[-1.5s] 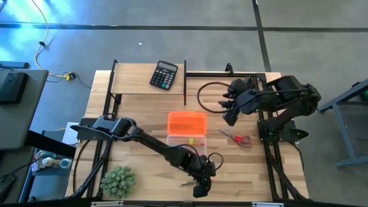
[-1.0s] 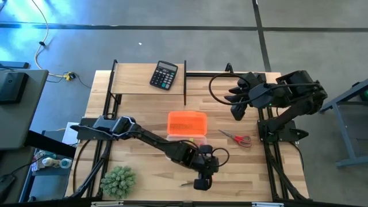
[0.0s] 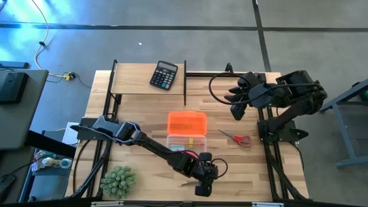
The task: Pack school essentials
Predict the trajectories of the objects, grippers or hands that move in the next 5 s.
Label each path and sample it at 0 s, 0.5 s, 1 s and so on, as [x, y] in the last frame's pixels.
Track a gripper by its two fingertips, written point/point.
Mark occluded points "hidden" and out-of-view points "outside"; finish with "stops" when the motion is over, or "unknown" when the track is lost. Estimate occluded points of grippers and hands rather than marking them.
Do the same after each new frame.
dark pencil with red eraser: [197, 182] [197, 182] [197, 182] [197, 182] hidden hidden hidden hidden [186, 144] [188, 144] [188, 139]
robot's left gripper: [214, 174]/[213, 181] [212, 178]/[212, 185] [211, 176]/[210, 183] [209, 178]/[208, 180] [208, 180]/[208, 180] [204, 174]/[204, 175] [205, 152]/[205, 153] [198, 142]/[198, 142] [198, 145]/[198, 145] [200, 146]/[200, 147] [200, 142]/[200, 142]

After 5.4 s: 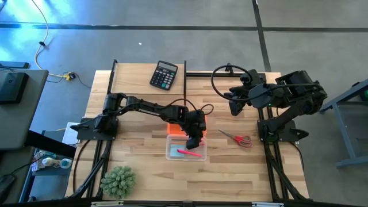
robot's left gripper: [200, 140]/[200, 140] [201, 138]/[201, 140] [201, 134]/[202, 138] [209, 127]/[209, 131] [202, 107]/[203, 112] [192, 112]/[193, 116] [190, 119]/[191, 123] stops
robot's right gripper: [225, 94]/[229, 91] [225, 95]/[229, 90] [226, 95]/[230, 90] [235, 90]/[238, 84] [240, 101]/[243, 96] [247, 118]/[251, 114] [244, 137]/[248, 132] [242, 145]/[246, 141] [240, 148]/[244, 144] stops

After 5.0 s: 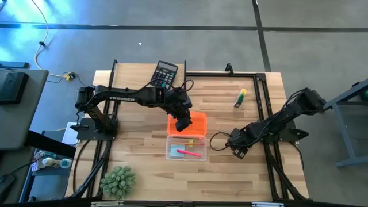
red-handled scissors: [237, 139] [237, 138] [237, 136] [230, 135] [215, 134] [200, 132] [187, 141] [183, 148] [185, 149] [187, 149] [188, 150]
robot's left gripper: [191, 119]/[192, 123] [190, 119]/[191, 123] [181, 112]/[183, 116] [172, 106]/[173, 110] [168, 115]/[169, 118] [164, 113]/[165, 116] [164, 107]/[165, 109] stops
robot's right gripper: [242, 149]/[245, 144] [244, 147]/[244, 147] [240, 148]/[241, 148] [228, 144]/[228, 144] [217, 131]/[217, 131] [204, 135]/[204, 135] [193, 151]/[193, 151] [196, 156]/[196, 155] [197, 158]/[197, 158] [196, 158]/[196, 157] [195, 157]/[196, 153]

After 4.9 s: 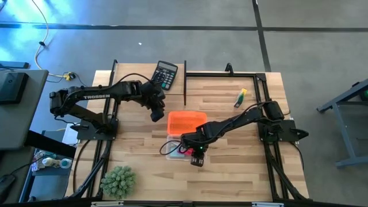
yellow and green crayon box: [240, 98] [240, 98] hidden [240, 98] [240, 98] [240, 98] [240, 98] [240, 98] [240, 99] [240, 99] [230, 100]
robot's left gripper: [163, 108]/[164, 110] [163, 109]/[164, 111] [163, 109]/[164, 111] [162, 108]/[163, 113] [162, 107]/[163, 113] [160, 103]/[163, 108] stops
robot's right gripper: [195, 157]/[196, 154] [196, 148]/[197, 143] [202, 123]/[204, 119] [224, 90]/[228, 87] [235, 84]/[240, 83] [234, 86]/[239, 85] [237, 93]/[245, 94] [237, 94]/[245, 96] [237, 97]/[244, 100] [239, 98]/[242, 99] [233, 98]/[235, 98]

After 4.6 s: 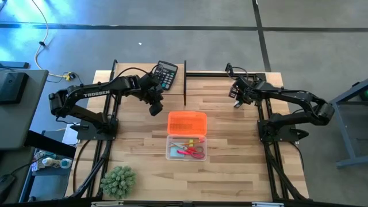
yellow and green crayon box: [240, 99] [228, 100] [215, 100] [203, 101] [200, 106] [197, 110] [194, 114] [192, 116] [191, 125] [191, 134] [190, 141]
robot's left gripper: [160, 101]/[163, 106] [160, 101]/[163, 106] [158, 104]/[161, 109] [160, 115]/[161, 121] [159, 129]/[159, 135] [156, 138]/[156, 144] [157, 138]/[158, 144] [158, 139]/[160, 144] [159, 137]/[160, 142] stops
robot's right gripper: [239, 99]/[241, 99] [231, 97]/[234, 97] [220, 95]/[222, 95] [206, 104]/[207, 104] [199, 110]/[200, 110] [199, 114]/[199, 113] [202, 118]/[203, 116] [199, 119]/[200, 115] [198, 135]/[199, 132] [197, 141]/[197, 139] [196, 139]/[196, 136]

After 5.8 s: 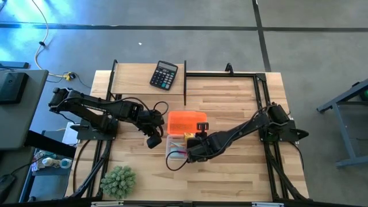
robot's right gripper: [196, 139]/[196, 137] [196, 139]/[196, 136] [196, 138]/[196, 133] [197, 144]/[198, 138] [197, 154]/[199, 147] [195, 159]/[196, 152] [192, 155]/[193, 149] [190, 154]/[192, 148] [190, 151]/[192, 146] [195, 133]/[199, 128] [207, 104]/[211, 99]

